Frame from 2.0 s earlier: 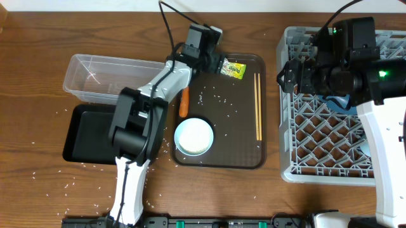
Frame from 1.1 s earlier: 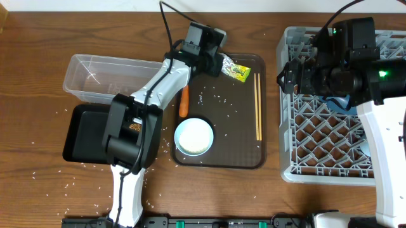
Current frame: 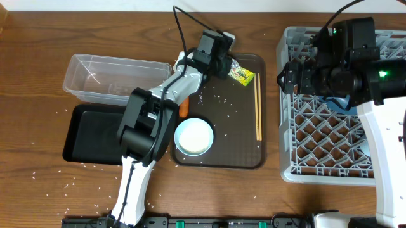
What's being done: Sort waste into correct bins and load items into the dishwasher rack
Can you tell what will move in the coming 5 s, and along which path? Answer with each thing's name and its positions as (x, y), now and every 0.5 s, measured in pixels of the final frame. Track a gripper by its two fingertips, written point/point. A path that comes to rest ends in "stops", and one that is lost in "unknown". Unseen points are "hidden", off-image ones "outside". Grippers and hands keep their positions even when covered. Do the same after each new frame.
yellow-green snack wrapper: (239, 72) (240, 72) (242, 72) (246, 72) (249, 72) (249, 72) (249, 72) (249, 73) (244, 82) (229, 86) (230, 86)
robot's left gripper: (221, 58)/(229, 62) (223, 71)/(224, 71) (222, 70)/(237, 76) (234, 72)/(239, 74) (233, 77)/(234, 77) (233, 65)/(244, 71) (237, 66)/(247, 71) (240, 71)/(245, 73) (231, 80)/(232, 80) (212, 68)/(223, 71) (225, 67)/(241, 71)

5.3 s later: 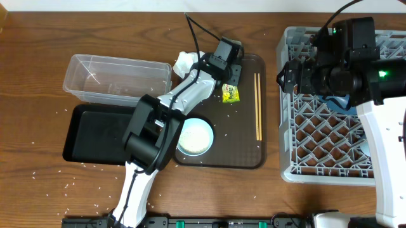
yellow-green snack wrapper: (230, 86) (230, 86) (221, 78) (212, 75) (205, 85) (202, 89) (200, 90) (195, 88) hidden (126, 90) (123, 89)
robot's left gripper: (226, 69)/(236, 71) (226, 70)/(238, 72) (230, 76)/(230, 76) (191, 54)/(192, 54) (126, 57)/(127, 57) (179, 67)/(197, 71) (190, 89)/(206, 95) (194, 82)/(194, 83) (125, 84)/(126, 83) (139, 66)/(151, 56) (180, 57)/(198, 62)

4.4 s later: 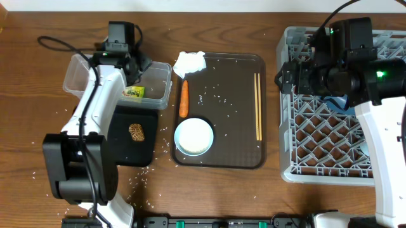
crumpled white napkin: (189, 63) (189, 63) (190, 63) hidden hidden (198, 63) (203, 63) hidden hidden (138, 91) (138, 91)
robot's left gripper: (133, 71)/(144, 60) (179, 56)/(198, 60) (183, 60)/(199, 65) (207, 73)/(207, 74) (198, 52)/(214, 58) (191, 58)/(206, 63) (203, 64)/(204, 64) (203, 62)/(203, 62) (144, 68)/(145, 68) (130, 77)/(153, 75) (151, 106)/(173, 107)
robot's right gripper: (277, 79)/(312, 81) (277, 77)/(312, 79) (276, 77)/(310, 80) (276, 78)/(310, 80) (276, 79)/(310, 82) (276, 81)/(310, 84) (276, 81)/(310, 84) (276, 81)/(310, 84) (276, 82)/(310, 84) (276, 82)/(310, 85) (272, 79)/(303, 82)

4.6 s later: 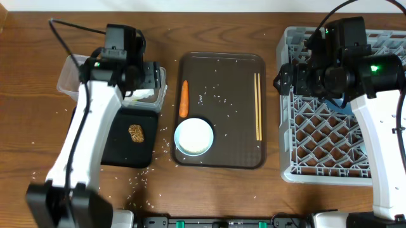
light blue bowl: (193, 137) (193, 137) (193, 137) (193, 137) (195, 137) (197, 129) (194, 126) (192, 127) (193, 127) (193, 127) (200, 127)
white rice: (194, 137) (194, 137) (194, 137) (194, 137) (195, 137) (197, 130) hidden hidden (193, 129) (193, 129) (200, 129)
robot's left gripper: (133, 78)/(157, 77) (155, 111)/(175, 112) (174, 134)/(189, 137) (204, 136)/(218, 142) (210, 136)/(217, 139) (215, 133)/(216, 133) (209, 134)/(209, 134) (206, 129)/(211, 131) (197, 121)/(211, 125) (166, 119)/(179, 120) (190, 124)/(193, 125)
robot's right gripper: (276, 82)/(310, 85) (271, 80)/(301, 83) (282, 74)/(316, 83) (284, 73)/(318, 82) (284, 73)/(318, 82) (284, 73)/(318, 82) (284, 73)/(318, 82) (284, 73)/(318, 82) (267, 78)/(301, 85) (295, 77)/(328, 90) (297, 77)/(329, 90)

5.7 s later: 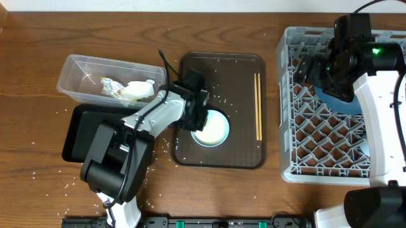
light blue bowl: (209, 128) (181, 125) (131, 124) (95, 125) (92, 118) (93, 116) (95, 115) (97, 115) (98, 116) hidden (151, 85)
white rice: (209, 130) (181, 127) hidden hidden (119, 137) stops
robot's left gripper: (195, 127)/(196, 128) (170, 119)/(170, 119) (88, 128)/(88, 128) (69, 133)/(70, 133) (68, 121)/(68, 121) (70, 116)/(70, 117) (74, 116)/(74, 117) (77, 114)/(77, 114) (77, 116)/(78, 116) (86, 120)/(87, 119) (131, 91)/(132, 91)
robot's right gripper: (297, 77)/(329, 90) (297, 77)/(329, 90) (297, 75)/(329, 88) (297, 73)/(329, 86) (297, 71)/(329, 84) (296, 72)/(329, 84) (296, 71)/(329, 84) (294, 70)/(327, 83) (293, 71)/(326, 83) (287, 67)/(316, 75) (253, 82)/(279, 84)

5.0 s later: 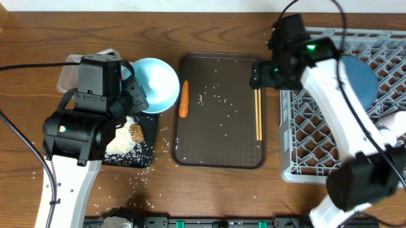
light blue bowl: (151, 85) (167, 90) (168, 91) (169, 91) (169, 91) (168, 93) stops
wooden chopstick: (256, 106) (256, 106) (256, 106) (248, 106) (246, 106) (246, 106) (259, 100) (275, 93) (291, 85) hidden hidden
robot's left gripper: (131, 91)/(132, 91) (149, 92)/(150, 92) (150, 92)/(151, 92) (150, 92)/(151, 92) (150, 92)/(151, 92) (150, 94)/(151, 94) stops
robot's right gripper: (253, 82)/(279, 84) (244, 101)/(257, 101) (247, 104)/(257, 104) (244, 100)/(244, 100) (248, 82)/(258, 81) (242, 111)/(249, 108) (249, 100)/(249, 100) (299, 79)/(299, 79) (283, 88)/(294, 88) (246, 100)/(258, 100) (253, 105)/(264, 106)

